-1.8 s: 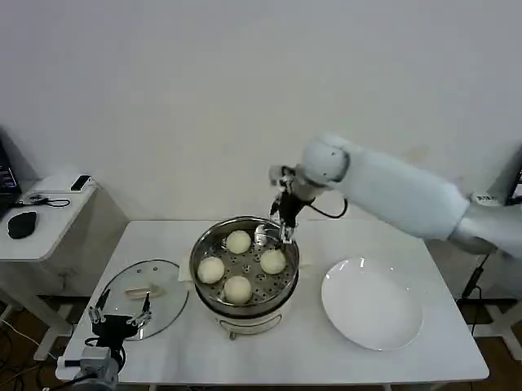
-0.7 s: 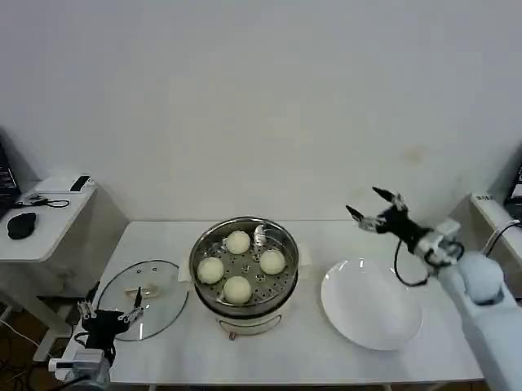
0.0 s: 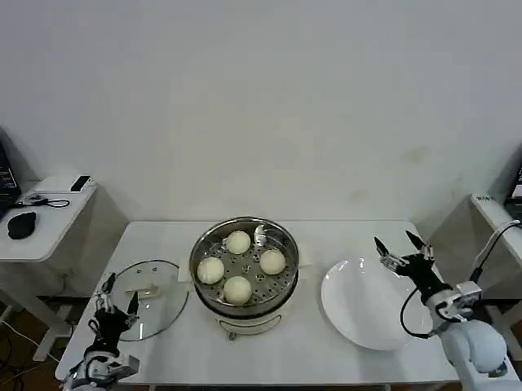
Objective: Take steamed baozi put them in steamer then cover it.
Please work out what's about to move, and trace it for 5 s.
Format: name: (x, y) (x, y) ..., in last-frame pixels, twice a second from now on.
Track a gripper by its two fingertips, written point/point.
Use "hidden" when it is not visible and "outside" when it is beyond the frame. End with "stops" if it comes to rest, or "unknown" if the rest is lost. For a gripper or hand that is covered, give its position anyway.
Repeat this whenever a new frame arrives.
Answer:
glass lid with cream handle: (144, 300) (144, 300) (144, 300) (144, 300) (144, 300) (144, 300) (140, 298) (121, 287) (118, 269) (158, 255) (213, 255)
robot's left gripper: (120, 274)/(141, 290) (135, 278)/(145, 296) (134, 275)/(142, 293) (138, 268)/(145, 287) (140, 262)/(150, 280) (144, 274)/(144, 274) (139, 274)/(139, 274) (117, 265)/(117, 265) (106, 238)/(106, 238) (162, 223)/(162, 223) (217, 225)/(217, 225)
robot's right gripper: (379, 233)/(406, 228) (386, 237)/(413, 233) (387, 239)/(414, 236) (390, 243)/(417, 240) (391, 249)/(418, 247) (392, 253)/(419, 250) (399, 248)/(426, 246) (400, 240)/(427, 238) (404, 242)/(432, 240) (407, 250)/(435, 249) (410, 255)/(439, 255)

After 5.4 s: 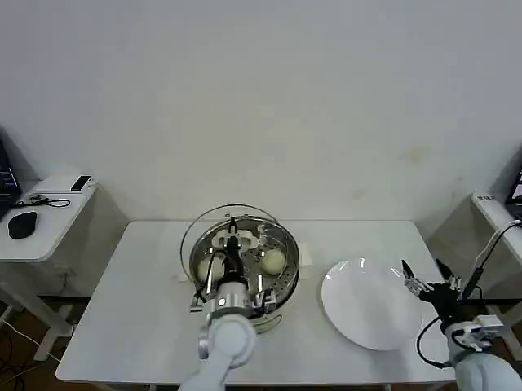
glass lid with cream handle: (234, 253) (240, 257) (244, 260) stops
robot's left gripper: (237, 222)/(237, 222) (246, 224)/(246, 224) (248, 229)/(248, 229) (250, 234)/(250, 234) (252, 235)/(252, 235) (255, 226)/(258, 248) (252, 225)/(256, 247) (243, 227)/(248, 249) (212, 223)/(223, 246) (159, 237)/(185, 256) (126, 278)/(158, 288)
robot's right gripper: (407, 256)/(436, 256) (402, 257)/(429, 256) (398, 257)/(426, 256) (396, 258)/(423, 257) (397, 258)/(424, 257) (396, 259)/(424, 258) (396, 259)/(423, 258) (396, 261)/(423, 259) (391, 264)/(418, 262) (374, 264)/(401, 262) (354, 271)/(380, 269)

